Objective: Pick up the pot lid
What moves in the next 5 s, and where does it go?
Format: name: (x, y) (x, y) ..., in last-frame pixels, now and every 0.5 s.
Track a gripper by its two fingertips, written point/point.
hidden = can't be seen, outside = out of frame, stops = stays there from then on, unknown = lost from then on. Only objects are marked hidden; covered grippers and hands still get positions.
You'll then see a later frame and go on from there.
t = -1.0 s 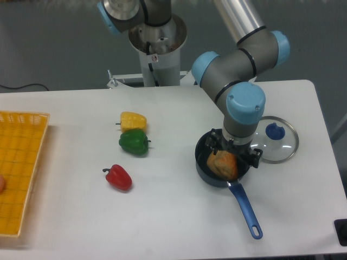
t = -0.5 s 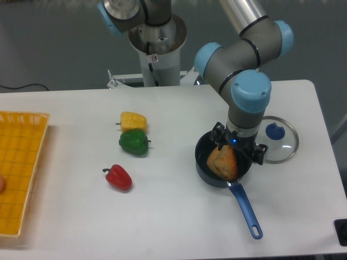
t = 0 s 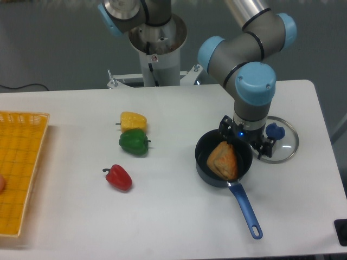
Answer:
gripper: (260, 156)/(231, 143) (264, 152)/(238, 136) (270, 144)/(246, 127) (278, 139)/(255, 121) (287, 143)/(265, 125) (287, 139)/(265, 122) (290, 140)/(267, 123) (288, 138)/(266, 120) (284, 139)/(263, 121) stops

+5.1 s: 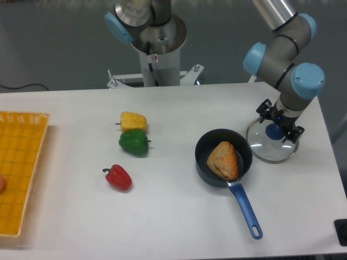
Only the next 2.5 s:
gripper: (284, 140)/(263, 122) (282, 140)/(263, 123) (280, 138)/(266, 126) (280, 139)/(267, 127) (282, 139)/(269, 128) (285, 138)/(272, 126)

